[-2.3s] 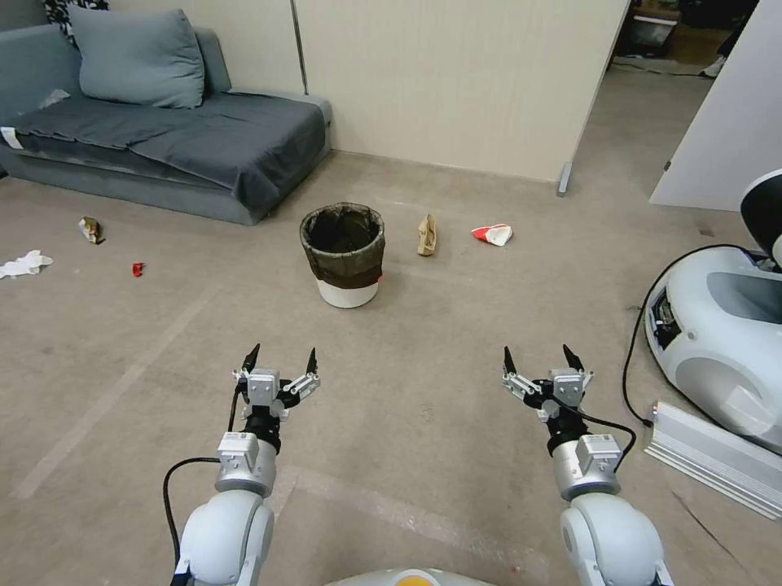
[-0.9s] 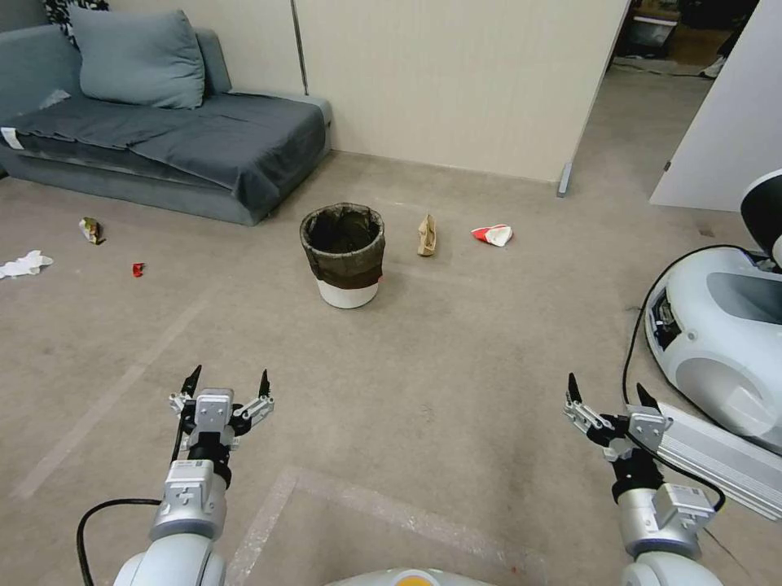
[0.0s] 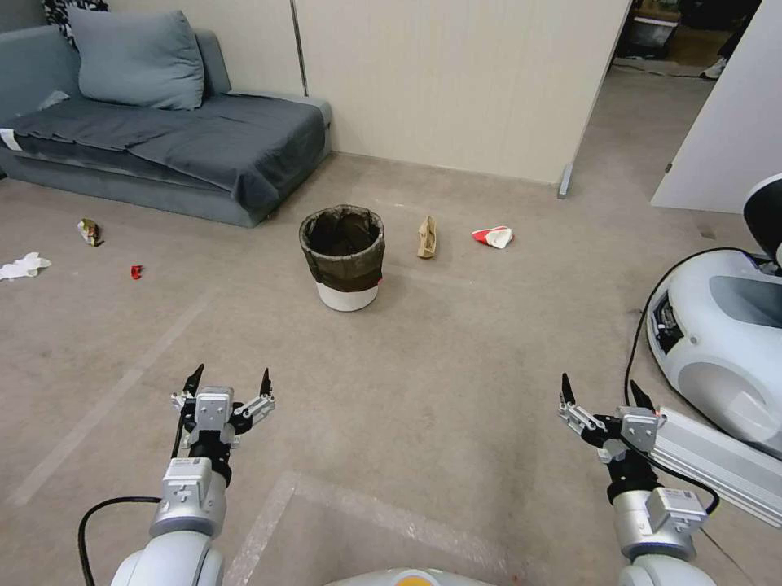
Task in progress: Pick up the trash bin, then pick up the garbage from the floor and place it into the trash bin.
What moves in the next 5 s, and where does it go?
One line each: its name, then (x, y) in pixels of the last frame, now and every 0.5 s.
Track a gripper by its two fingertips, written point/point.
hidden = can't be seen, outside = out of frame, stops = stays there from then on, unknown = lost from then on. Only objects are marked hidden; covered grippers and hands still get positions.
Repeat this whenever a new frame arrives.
trash bin with black liner: (342, 256) (341, 272) (339, 289) (334, 313) (330, 337) (324, 369) (321, 394) (320, 402) stops
crumpled brown paper bag: (426, 238) (429, 250) (432, 264) (434, 281) (436, 299) (439, 321) (441, 338) stops
red and white paper bag: (494, 237) (498, 248) (503, 261) (510, 278) (516, 296) (522, 317) (528, 334) stops
robot's left gripper: (200, 368)/(266, 370) (203, 368)/(268, 370) (204, 367)/(268, 370) (202, 367)/(266, 369) (201, 367)/(265, 368) (199, 366)/(264, 367) (205, 362)/(269, 364) (231, 353)/(286, 355) (241, 363)/(292, 365) (235, 377)/(286, 376) (242, 381)/(285, 380)
robot's right gripper: (631, 383)/(565, 376) (632, 386)/(567, 379) (632, 386)/(566, 379) (630, 386)/(564, 380) (629, 386)/(564, 380) (628, 387)/(562, 381) (628, 386)/(563, 379) (631, 390)/(566, 381) (630, 397)/(567, 385) stops

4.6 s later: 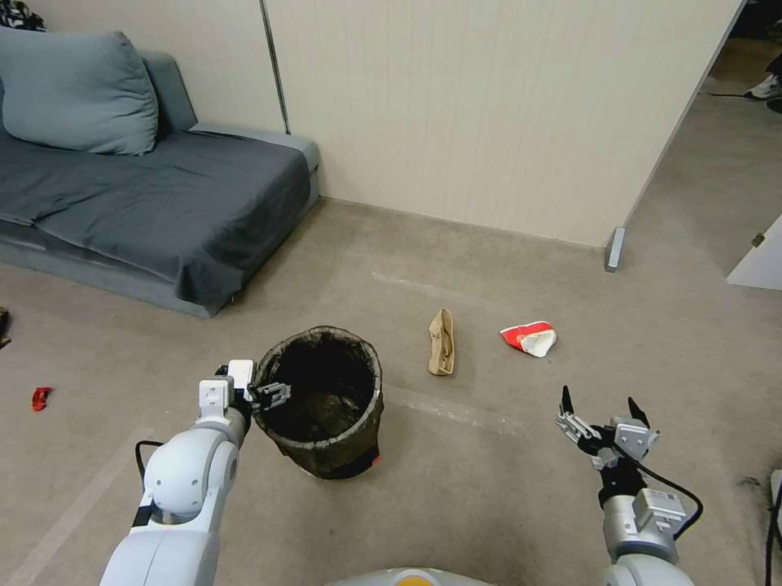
trash bin with black liner: (320, 402) (320, 402) (324, 402) (326, 395) (326, 378) (327, 363) stops
crumpled brown paper bag: (442, 344) (442, 344) (442, 344) (442, 344) (442, 344) (442, 344) (442, 351) (443, 363) (445, 383) (447, 401) (448, 407)
red and white paper bag: (530, 339) (530, 339) (530, 339) (530, 339) (530, 339) (530, 339) (532, 345) (535, 356) (540, 375) (545, 391) (549, 397)
robot's left gripper: (236, 377)/(286, 376) (245, 382)/(283, 381) (264, 381)/(274, 380) (269, 379)/(273, 379) (268, 364)/(271, 364) (263, 337)/(265, 336) stops
robot's right gripper: (629, 400)/(566, 388) (629, 402)/(566, 390) (629, 401)/(566, 390) (631, 399)/(568, 387) (645, 384)/(578, 373) (645, 382)/(577, 372) (642, 381)/(575, 371) (641, 383)/(574, 374) (641, 384)/(574, 375) (638, 384)/(572, 375) (602, 372)/(544, 366)

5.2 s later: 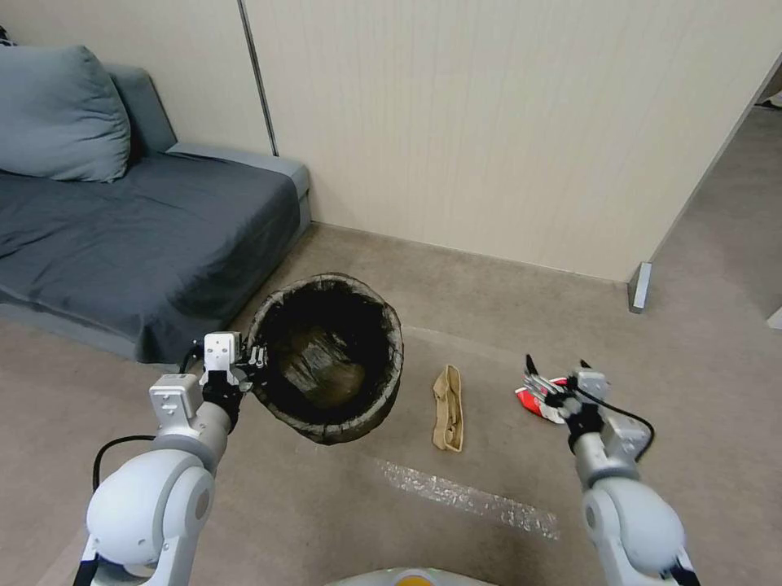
trash bin with black liner: (325, 358) (324, 353) (326, 349) (328, 349) (329, 350) (330, 352) (331, 353) (332, 354) (332, 355) (339, 363) (346, 371)
crumpled brown paper bag: (448, 409) (448, 409) (448, 409) (448, 409) (448, 409) (448, 409) (461, 389) (474, 368) (486, 348) (450, 320) (413, 292)
robot's left gripper: (260, 329)/(262, 329) (258, 326)/(260, 326) (261, 321)/(263, 321) (263, 321)/(265, 321) (263, 322)/(265, 322) (265, 323)/(267, 323) (267, 324)/(269, 324) (267, 323)/(269, 323) (268, 325)/(270, 325) (273, 331)/(275, 331) (281, 336)/(283, 336)
robot's right gripper: (575, 360)/(524, 354) (515, 357)/(473, 351) (490, 370)/(451, 364) (486, 388)/(448, 381) (481, 402)/(443, 395) (471, 404)/(437, 398) (462, 399)/(447, 397) (458, 391)/(458, 391) (490, 339)/(490, 339) (499, 261)/(499, 261) (420, 253)/(420, 253)

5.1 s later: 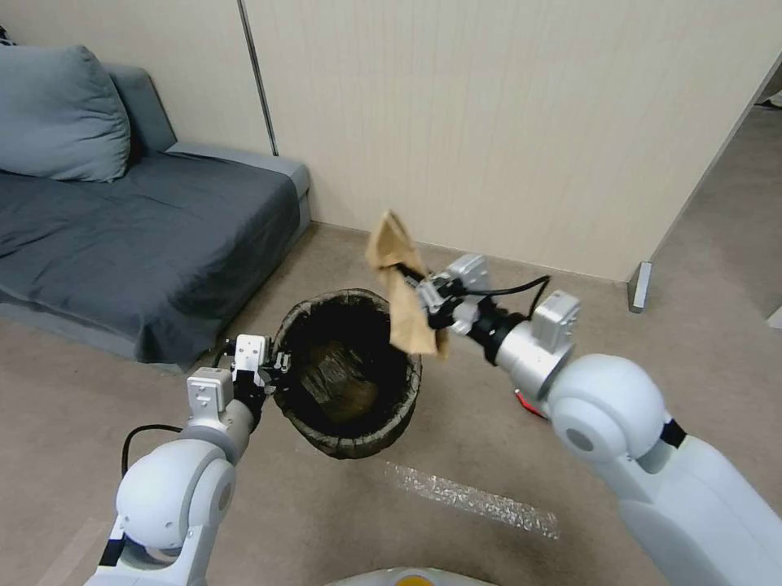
trash bin with black liner: (347, 372) (351, 372) (354, 372) (359, 373) (363, 373) (362, 371) (356, 367) stops
crumpled brown paper bag: (406, 287) (384, 304) (361, 321) (354, 346) (367, 383) (368, 388) (364, 384) stops
robot's left gripper: (284, 337)/(286, 337) (291, 340)/(293, 340) (296, 336)/(298, 336) (296, 335)/(298, 336) (301, 336)/(302, 336) (300, 336)/(302, 336) (292, 331)/(294, 331) stops
robot's right gripper: (406, 260)/(405, 261) (360, 310)/(360, 310) (363, 320)/(350, 330) (387, 297)/(346, 326) (406, 280)/(354, 314) (477, 239)/(420, 266) (570, 292)/(513, 295) (567, 364)/(520, 349) (577, 395)/(534, 368) (573, 395)/(534, 368) (570, 396)/(533, 370)

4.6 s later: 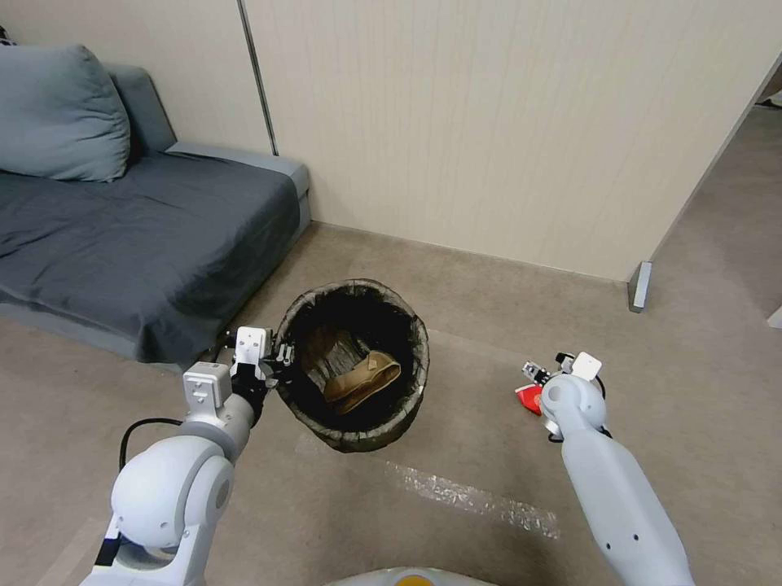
trash bin with black liner: (352, 364) (352, 364) (353, 365) (354, 366) (354, 366) (355, 367) (357, 367) (359, 367) (360, 365) (366, 367) (369, 368)
red and white paper bag: (550, 399) (550, 399) (550, 399) (550, 399) (548, 399) (544, 395) (551, 381) (548, 330) (533, 259) (442, 270) (379, 303)
robot's left gripper: (290, 328)/(291, 328) (289, 328)/(291, 328) (291, 328)/(292, 329) (292, 329)/(294, 330) (292, 329)/(294, 330) (294, 329)/(295, 329) (295, 330)/(296, 331) (295, 328)/(297, 328) (298, 327)/(300, 327) (308, 327)/(309, 328) (310, 326)/(311, 327)
robot's right gripper: (570, 393)/(532, 367) (569, 397)/(532, 371) (570, 393)/(535, 367) (575, 401)/(539, 374) (572, 407)/(541, 383) (565, 399)/(552, 390) (562, 395)/(562, 395) (578, 316)/(578, 316) (544, 247)/(543, 247) (442, 249)/(442, 249) (384, 282)/(384, 282)

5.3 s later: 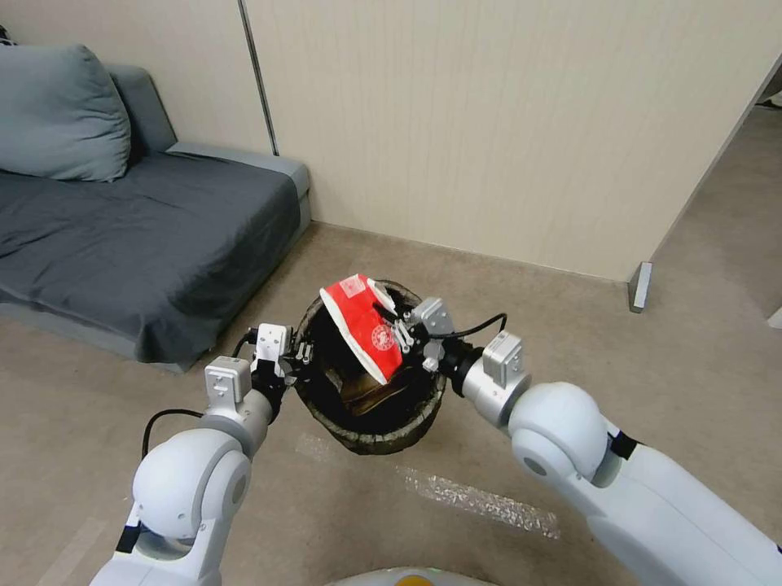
trash bin with black liner: (369, 367) (370, 366) (366, 366) (362, 365) (358, 365) (355, 366) stops
red and white paper bag: (363, 327) (353, 359) (351, 363) (348, 367) (345, 370) stops
robot's left gripper: (310, 326)/(311, 327) (311, 326)/(313, 326) (311, 326)/(313, 326) (310, 327)/(311, 328) (294, 327)/(296, 327) (286, 327)/(288, 327) stops
robot's right gripper: (378, 305)/(377, 305) (386, 313)/(363, 331) (414, 277)/(363, 310) (502, 251)/(442, 273) (579, 274)/(512, 287) (615, 340)/(545, 346) (636, 377)/(563, 381) (650, 391)/(575, 393) stops

